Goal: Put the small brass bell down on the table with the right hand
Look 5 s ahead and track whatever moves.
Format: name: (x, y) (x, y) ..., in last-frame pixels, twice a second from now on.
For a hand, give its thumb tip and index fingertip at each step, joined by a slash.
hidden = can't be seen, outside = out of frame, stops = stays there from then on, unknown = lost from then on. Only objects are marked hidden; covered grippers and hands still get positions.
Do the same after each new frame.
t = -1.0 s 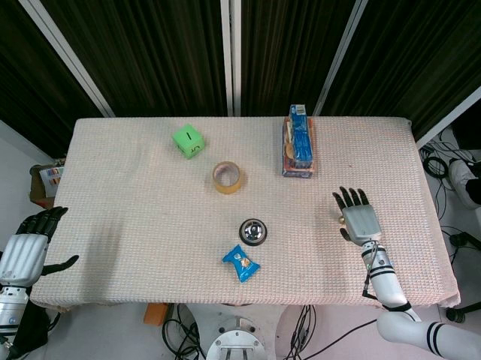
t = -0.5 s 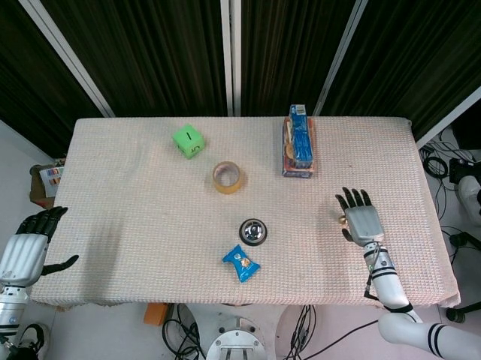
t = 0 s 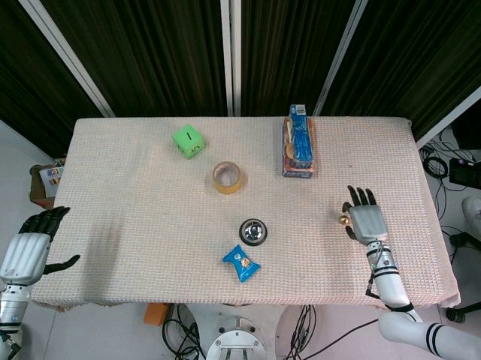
small brass bell: (345, 220) (345, 220) (345, 220) (345, 220) (345, 220) (346, 219) (343, 207) (350, 209) (350, 220) (346, 222) (349, 223)
right robot hand: (347, 227)/(343, 211) (347, 223)/(345, 214) (347, 221)/(346, 216) (346, 220)/(346, 216) (347, 220)/(346, 216) (348, 219)/(347, 215) (349, 208)/(349, 204) (355, 210)/(354, 205) (353, 220)/(349, 215) (351, 222)/(348, 217) (353, 225)/(349, 213)

